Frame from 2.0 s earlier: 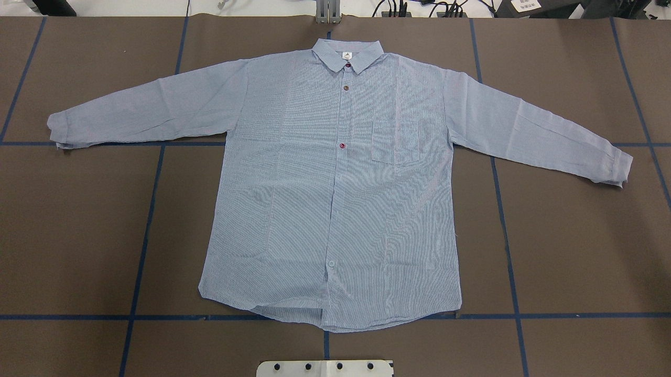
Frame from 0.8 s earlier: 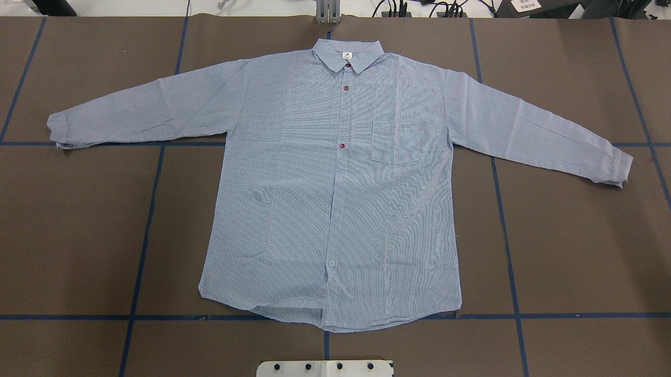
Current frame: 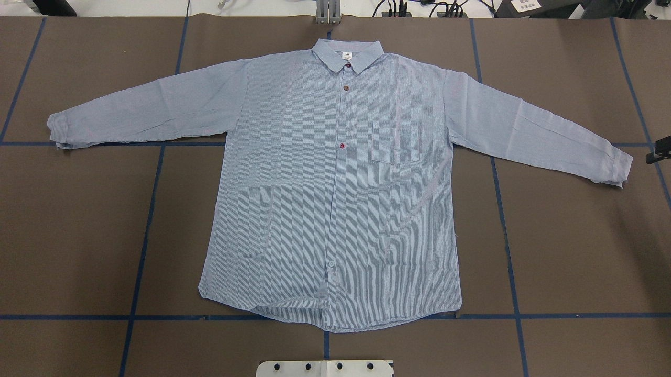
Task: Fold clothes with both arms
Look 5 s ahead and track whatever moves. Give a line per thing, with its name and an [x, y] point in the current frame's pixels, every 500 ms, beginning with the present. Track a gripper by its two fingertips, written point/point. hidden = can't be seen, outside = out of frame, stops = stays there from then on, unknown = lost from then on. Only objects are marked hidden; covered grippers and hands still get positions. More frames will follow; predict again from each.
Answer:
robot's right gripper: [652, 160]/outside [621, 158]/[657, 172] [616, 162]/[651, 174] [612, 164]/[645, 178] [607, 167]/[629, 178] [608, 168]/[631, 179] [611, 171]/[633, 182] [617, 175]/[626, 180] [612, 165]/[612, 165] [546, 124]/[546, 124] [425, 105]/[425, 105]

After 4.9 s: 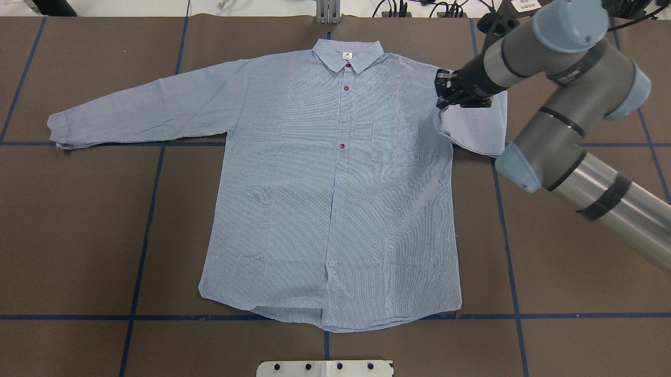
robot's left gripper: outside outside outside outside outside [10, 109]/[42, 116] [40, 133]/[71, 135] [43, 143]/[69, 144] [54, 139]/[66, 140] [80, 110]/[81, 110] [156, 64]/[156, 64]
robot's right gripper: [439, 104]/[439, 104] [338, 105]/[338, 105] [298, 99]/[298, 99] [293, 95]/[295, 96] [271, 85]/[295, 102] [295, 79]/[328, 105] [359, 80]/[390, 106] [378, 78]/[409, 105] [385, 77]/[416, 104] [396, 82]/[428, 109] [441, 91]/[476, 111]

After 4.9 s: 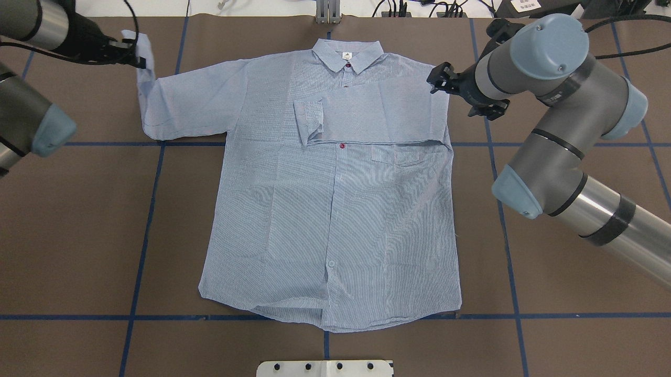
light blue striped shirt: [322, 182] [329, 187] [335, 190] stops
robot's left gripper: [143, 66]/[143, 65] [277, 78]/[277, 78] [357, 84]/[358, 84] [376, 100]/[376, 100] [384, 99]/[412, 92] [328, 112]/[374, 102] [267, 123]/[313, 122] stops
robot's right gripper: [434, 90]/[468, 112] [502, 95]/[540, 108] [551, 98]/[591, 107] [557, 100]/[597, 110] [556, 99]/[596, 110] [529, 114]/[566, 135] [464, 177]/[493, 210] [441, 246]/[464, 281] [440, 274]/[461, 306] [443, 281]/[463, 311] [444, 284]/[463, 312]

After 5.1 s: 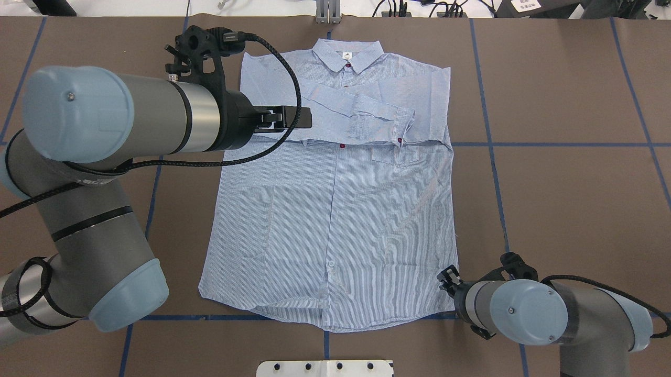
light blue striped shirt: [337, 192] [337, 192] [337, 192] [337, 192] [337, 192] [337, 192] [337, 192] [337, 192] [343, 197] [351, 205] [351, 205]
robot's left gripper: [262, 122]/[308, 120] [262, 121]/[308, 119] [262, 122]/[308, 119] [263, 122]/[308, 118] [260, 124]/[305, 121] [260, 125]/[305, 121] [259, 124]/[305, 121] [255, 125]/[301, 121] [216, 174]/[258, 169] [212, 261]/[252, 252] [212, 295]/[247, 286]
robot's right gripper: [444, 286]/[462, 312] [450, 297]/[455, 304] [459, 302]/[459, 302] [464, 306]/[464, 306] [450, 301]/[460, 314] [448, 298]/[463, 319] [453, 304]/[459, 312] [455, 307]/[455, 307] [475, 310]/[476, 310] [487, 314]/[487, 315] [487, 315]/[487, 316]

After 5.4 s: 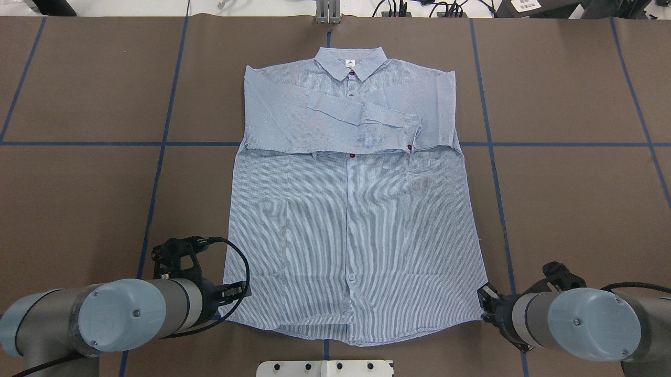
light blue striped shirt: [351, 205] [351, 205] [351, 205] [351, 205] [351, 205] [351, 205] [351, 206] [349, 209] [351, 183] [349, 151] [347, 139]
robot's left gripper: [212, 298]/[243, 290] [214, 303]/[241, 297] [216, 308]/[239, 303] [216, 312]/[237, 308] [217, 316]/[235, 311] [224, 314]/[225, 314] [226, 317]/[226, 317] [226, 321]/[227, 321] [234, 233]/[234, 233] [218, 135]/[218, 135] [210, 98]/[210, 98]
robot's right gripper: [487, 315]/[487, 316] [488, 315]/[488, 316] [488, 315]/[488, 316] [487, 315]/[488, 315] [487, 315]/[488, 315] [488, 315]/[488, 316] [487, 313]/[488, 313] [488, 294]/[488, 294] [494, 222]/[495, 222] [501, 138]/[501, 138] [499, 84]/[499, 84]

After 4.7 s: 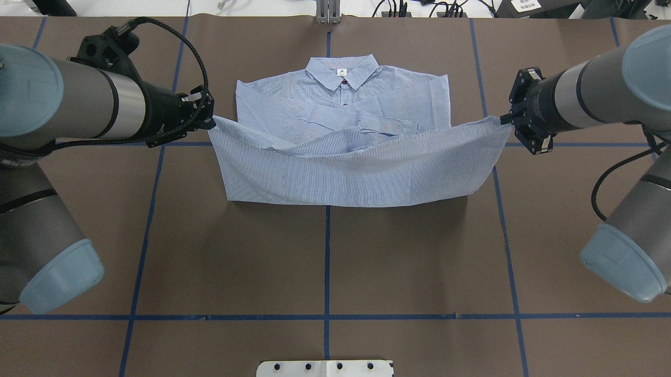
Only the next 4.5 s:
light blue striped shirt: [348, 141] [347, 137] [346, 133] [345, 131] [343, 129] stops
robot's left gripper: [210, 120]/[210, 119] [217, 89]/[217, 89] [232, 74]/[233, 74] [244, 66]/[245, 66] [235, 75]/[235, 74] [213, 69]/[234, 59] [196, 77]/[227, 62] [190, 81]/[222, 67] stops
robot's right gripper: [506, 116]/[506, 116] [489, 75]/[489, 75] [464, 69]/[464, 69] [451, 81]/[451, 81] [441, 86]/[441, 86] [445, 64]/[448, 76] [443, 88]/[449, 113] [442, 140]/[454, 172] [445, 159]/[460, 191] [453, 161]/[464, 184]

